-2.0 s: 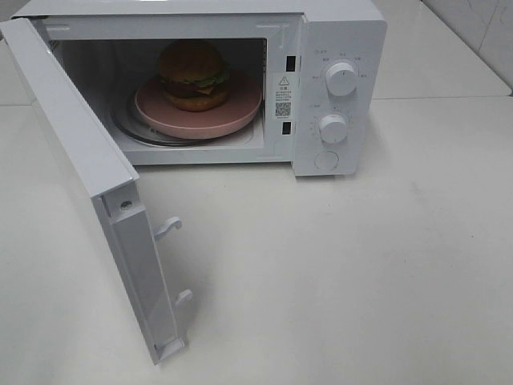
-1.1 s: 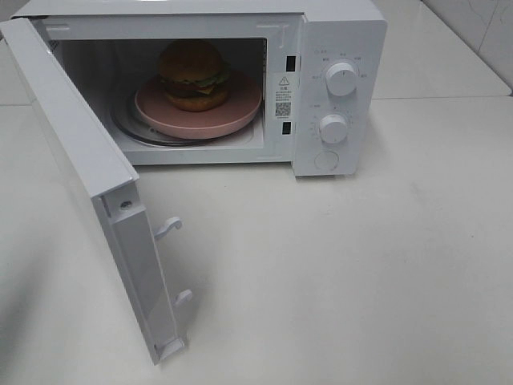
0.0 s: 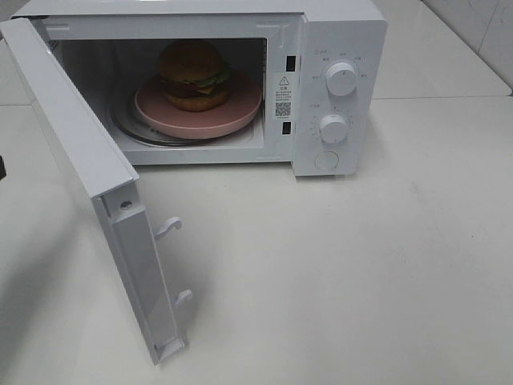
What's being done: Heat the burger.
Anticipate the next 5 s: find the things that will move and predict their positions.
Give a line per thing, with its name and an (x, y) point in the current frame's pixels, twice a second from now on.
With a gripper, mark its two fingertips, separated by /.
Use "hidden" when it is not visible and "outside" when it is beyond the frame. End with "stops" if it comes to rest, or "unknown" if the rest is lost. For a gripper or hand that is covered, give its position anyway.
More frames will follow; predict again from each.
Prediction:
white microwave door: (87, 175) (91, 173) (124, 148) (165, 112) (166, 106) (167, 102) stops
left gripper: (0, 119)/(4, 167) (29, 116)/(39, 161) (66, 112)/(73, 154) (124, 98)/(130, 139) (183, 92)/(188, 135) (243, 86)/(249, 131) (286, 81)/(294, 123) (294, 100)/(305, 130) (240, 144)/(247, 173) (128, 174)/(123, 222) outside

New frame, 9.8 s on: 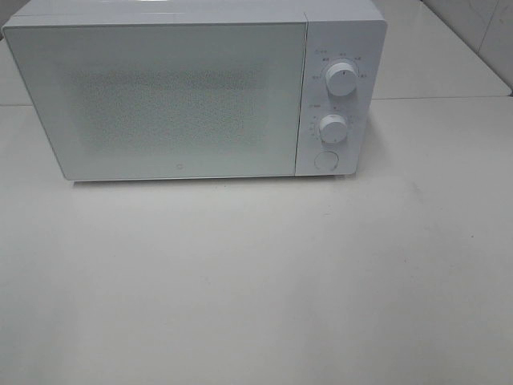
right gripper: outside outside outside (478, 34)/(511, 36) (458, 36)/(511, 39) (446, 55)/(511, 59) (394, 92)/(465, 96) (349, 132)/(420, 134) (324, 137)/(391, 138) (320, 131)/(380, 132) (313, 128)/(369, 129)

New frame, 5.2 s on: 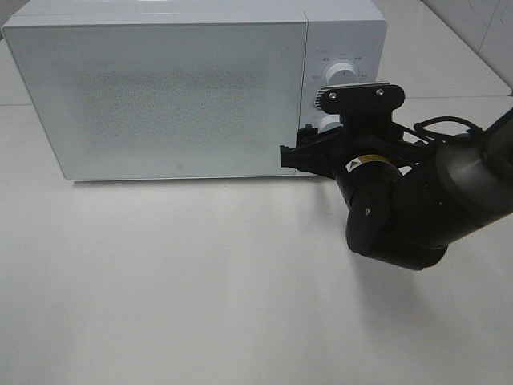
right gripper: (309, 128)/(366, 128) (302, 128)/(358, 128) (304, 125)/(357, 126) (309, 128)/(356, 128) (313, 126)/(352, 126) (319, 124)/(346, 124) (323, 120)/(342, 133) (331, 116)/(333, 142) (336, 116)/(328, 142) (335, 116)/(328, 142) (327, 115)/(320, 148)

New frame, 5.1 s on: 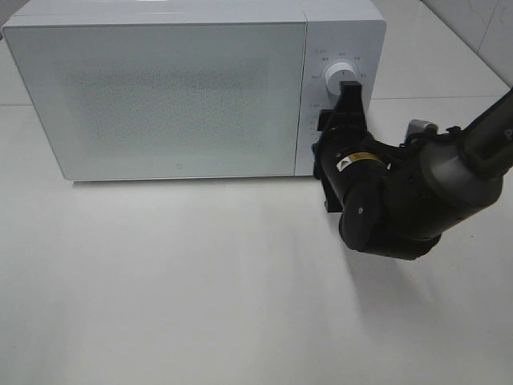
right gripper: (325, 115)/(317, 149) (300, 102)/(302, 175) (314, 120)/(346, 188) (335, 140)/(366, 190) (357, 160)/(386, 192) outside outside outside outside outside outside

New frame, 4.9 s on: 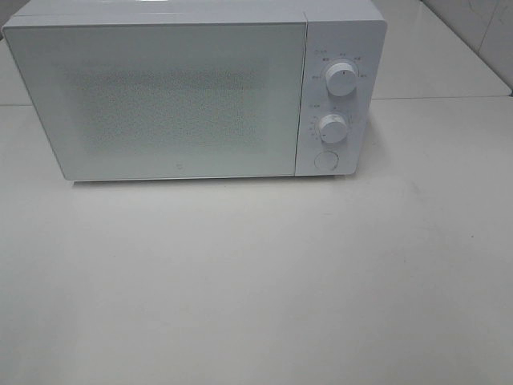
right gripper: outside outside outside outside (491, 90)/(511, 112) (472, 88)/(497, 115) (434, 91)/(454, 120) (381, 112)/(396, 139) (336, 132)/(352, 154) (311, 145)/(328, 162) (323, 146)/(333, 161)

